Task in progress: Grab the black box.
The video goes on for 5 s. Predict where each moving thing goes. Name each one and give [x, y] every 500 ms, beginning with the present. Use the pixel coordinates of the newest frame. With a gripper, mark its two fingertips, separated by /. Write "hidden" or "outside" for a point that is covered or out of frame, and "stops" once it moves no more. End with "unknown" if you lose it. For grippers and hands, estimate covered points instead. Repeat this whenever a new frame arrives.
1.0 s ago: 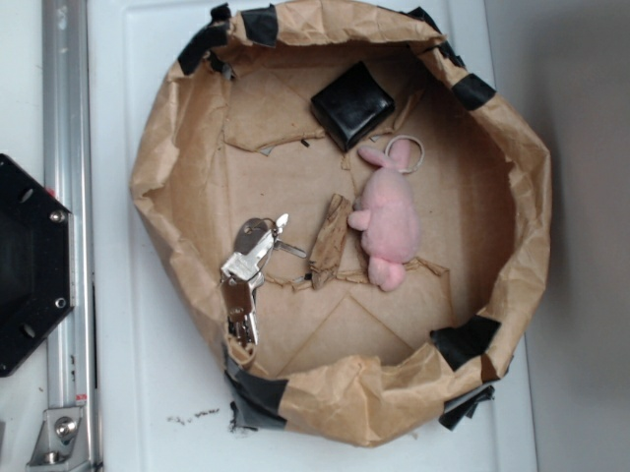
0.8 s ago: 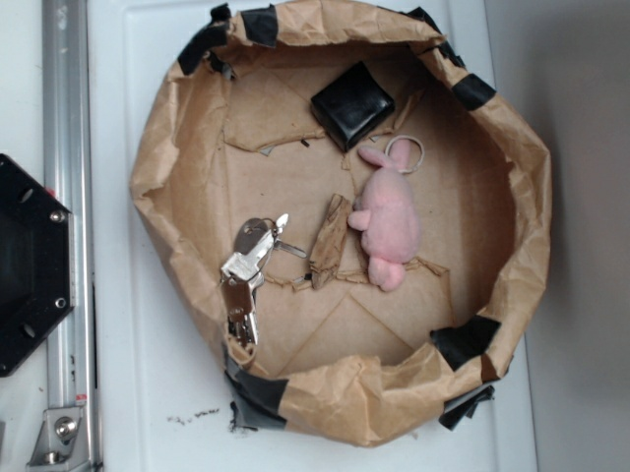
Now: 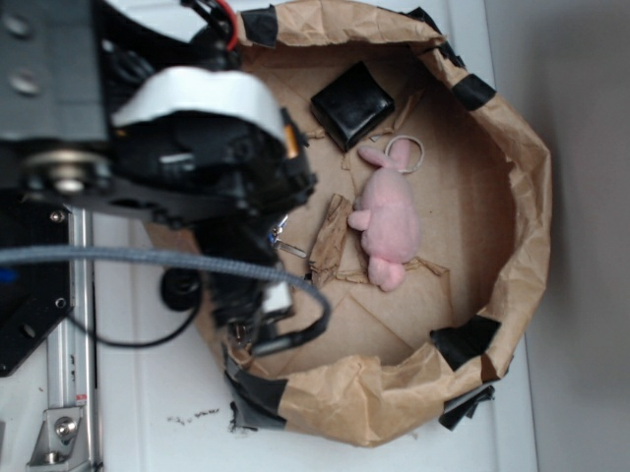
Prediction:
pink plush bunny: [388, 214] [388, 214] [388, 214] [388, 214] [388, 214] [388, 214] [388, 214] [388, 214] [388, 214] [392, 209] [397, 205]
robot gripper: [192, 228]/[287, 189] [207, 210]/[292, 153] [210, 206]/[293, 146] [270, 193]/[344, 131] [281, 162]/[351, 102] [290, 142]/[357, 83] [297, 149]/[364, 88] [303, 143]/[369, 84] [315, 138]/[380, 88] [332, 132]/[391, 84] [349, 126]/[402, 79]

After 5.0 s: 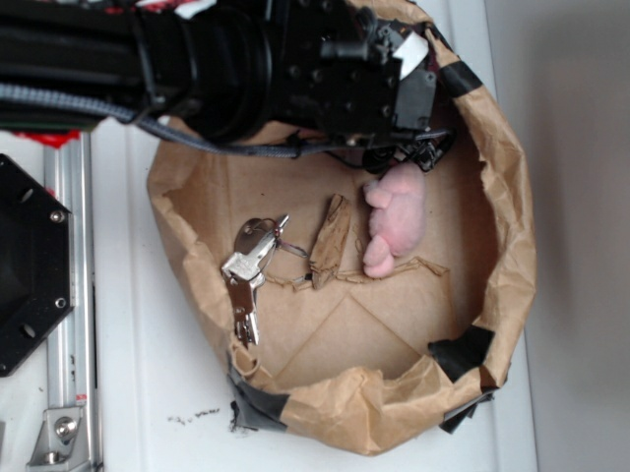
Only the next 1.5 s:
pink plush bunny: [397, 205] [388, 215] hidden hidden
robot gripper: [349, 126]/[402, 79] [322, 124]/[379, 82] [326, 183]/[386, 138] [337, 256]/[401, 207]

